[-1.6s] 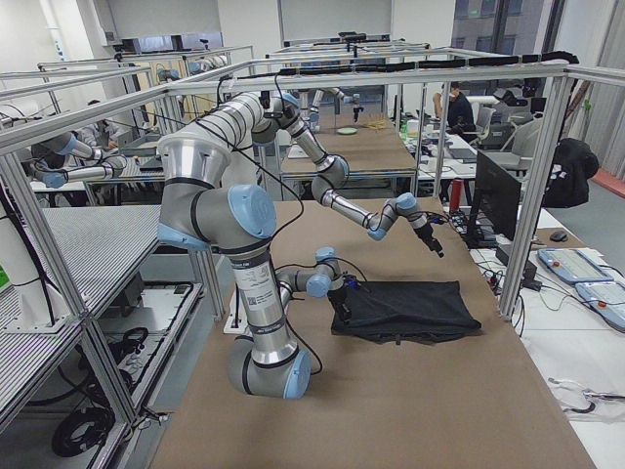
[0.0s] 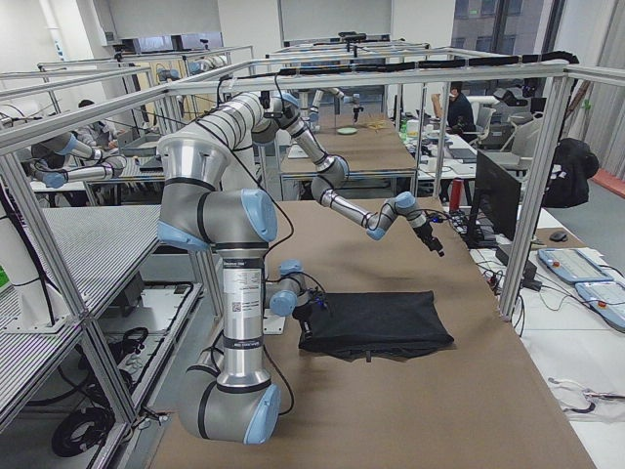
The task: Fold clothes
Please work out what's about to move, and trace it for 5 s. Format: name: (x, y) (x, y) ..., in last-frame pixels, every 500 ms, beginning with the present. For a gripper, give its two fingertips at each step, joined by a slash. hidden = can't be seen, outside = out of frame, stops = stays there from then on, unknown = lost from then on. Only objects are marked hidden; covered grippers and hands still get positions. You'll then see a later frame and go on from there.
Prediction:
left gripper: (309, 338)/(311, 335) (328, 341)/(331, 338) (348, 344)/(350, 341) (358, 346)/(360, 343) (362, 349)/(364, 346) (368, 348)/(370, 345) (374, 348)/(376, 345) (386, 347)/(388, 344) (397, 346)/(399, 343) (399, 344)/(400, 341) (357, 341)/(355, 338)

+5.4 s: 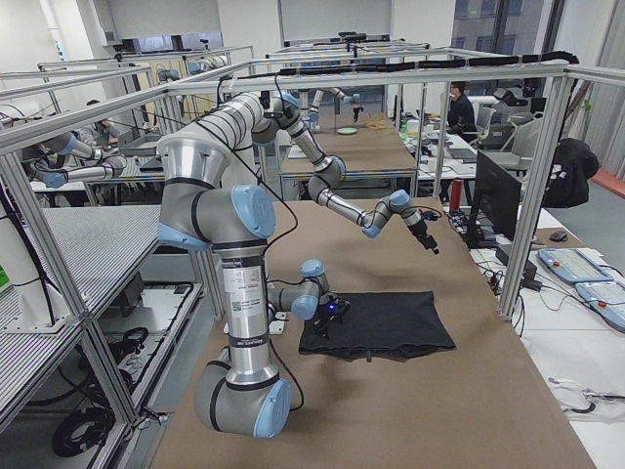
left gripper: (327, 339)/(321, 335) (308, 348)/(300, 342) (304, 350)/(296, 344) (302, 351)/(295, 346) (304, 345)/(298, 342) (306, 336)/(302, 334) (307, 332)/(303, 330) stops
right gripper: (436, 255)/(438, 252) (434, 253)/(437, 250) (434, 252)/(436, 249) (434, 251)/(436, 248) (432, 251)/(435, 248) (429, 250)/(432, 247) (406, 256)/(410, 254) (363, 268)/(370, 266) (325, 280)/(334, 278) (316, 288)/(323, 287) (309, 292)/(314, 291)

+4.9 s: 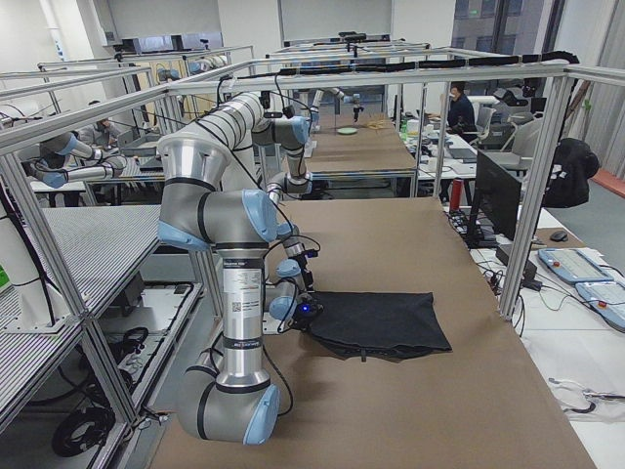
black garment: (374, 322) (372, 320) (379, 320) (392, 320) (402, 320) (409, 320) (417, 320) stops
left gripper: (305, 332)/(301, 330) (305, 325)/(301, 323) (329, 320)/(325, 318) (369, 314)/(365, 312) (400, 317)/(396, 314) (425, 323)/(421, 319) (451, 330)/(446, 326) (469, 362)/(470, 356) (485, 390)/(490, 383) outside outside
right gripper: (310, 295)/(314, 294) (308, 281)/(312, 280) (331, 272)/(335, 270) (375, 265)/(379, 263) (404, 269)/(409, 267) (427, 278)/(431, 276) (448, 286)/(453, 283) (437, 260)/(441, 257) (425, 234)/(428, 231) (405, 217)/(408, 215) (384, 200)/(388, 198)

